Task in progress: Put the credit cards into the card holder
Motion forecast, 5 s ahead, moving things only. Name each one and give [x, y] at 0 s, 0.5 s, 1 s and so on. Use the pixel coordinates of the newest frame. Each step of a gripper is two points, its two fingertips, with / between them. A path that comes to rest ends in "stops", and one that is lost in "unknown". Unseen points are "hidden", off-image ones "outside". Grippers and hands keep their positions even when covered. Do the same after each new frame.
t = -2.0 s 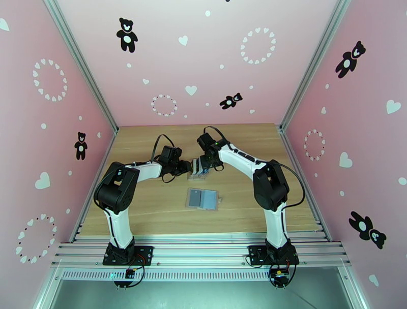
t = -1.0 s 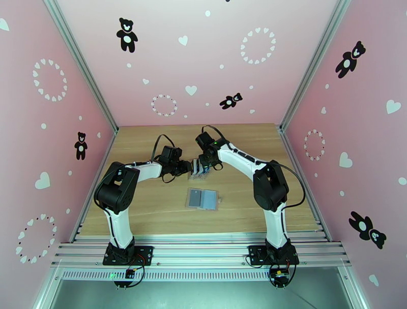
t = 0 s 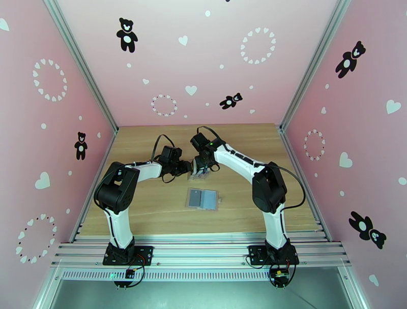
blue credit card: [204, 165] [204, 165] [204, 165] [203, 163] [203, 159] [205, 159] [209, 166] [210, 178] [208, 187] [205, 194] [205, 196]
left gripper: [191, 165]/[191, 170] [191, 165]/[191, 170] [191, 165]/[191, 170] [191, 165]/[191, 170] [190, 165]/[190, 170] [188, 164]/[188, 168] [187, 162]/[187, 167] [190, 167]/[189, 172] [191, 182]/[190, 186] [192, 192]/[192, 197] [193, 192]/[192, 197]
right gripper: [198, 163]/[200, 168] [198, 163]/[200, 168] [198, 163]/[200, 168] [199, 162]/[200, 165] [201, 158]/[202, 161] [205, 158]/[205, 160] [210, 165]/[210, 168] [212, 178]/[212, 180] [210, 188]/[210, 190] [207, 195]/[207, 198] [208, 198]/[207, 201]

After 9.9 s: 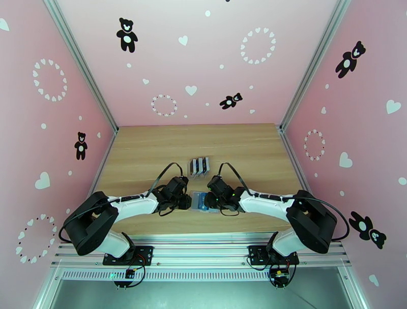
right gripper: [205, 199]/[205, 204] [203, 199]/[203, 204] [201, 198]/[202, 203] [200, 198]/[200, 202] stops

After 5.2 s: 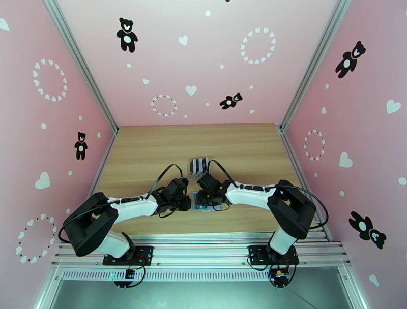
right gripper: [197, 200]/[198, 204] [196, 200]/[196, 205] [196, 200]/[196, 205] [195, 200]/[195, 204] [194, 200]/[195, 204] [193, 199]/[194, 204] [194, 199]/[195, 203] [200, 189]/[201, 194] [214, 186]/[215, 191] [216, 188]/[217, 193] [215, 190]/[216, 195]

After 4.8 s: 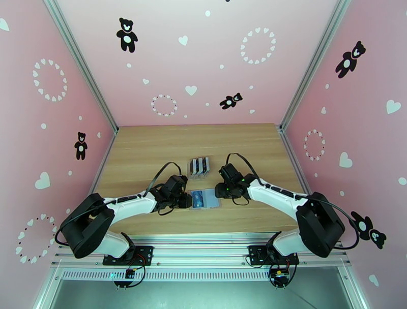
right gripper: [216, 190]/[216, 195] [214, 191]/[215, 196] [215, 191]/[216, 196] [216, 191]/[217, 196] [216, 191]/[217, 196] [216, 192]/[217, 197] [215, 194]/[216, 198] [215, 194]/[216, 197] [215, 193]/[215, 196] [214, 192]/[214, 195] [208, 191]/[208, 194]

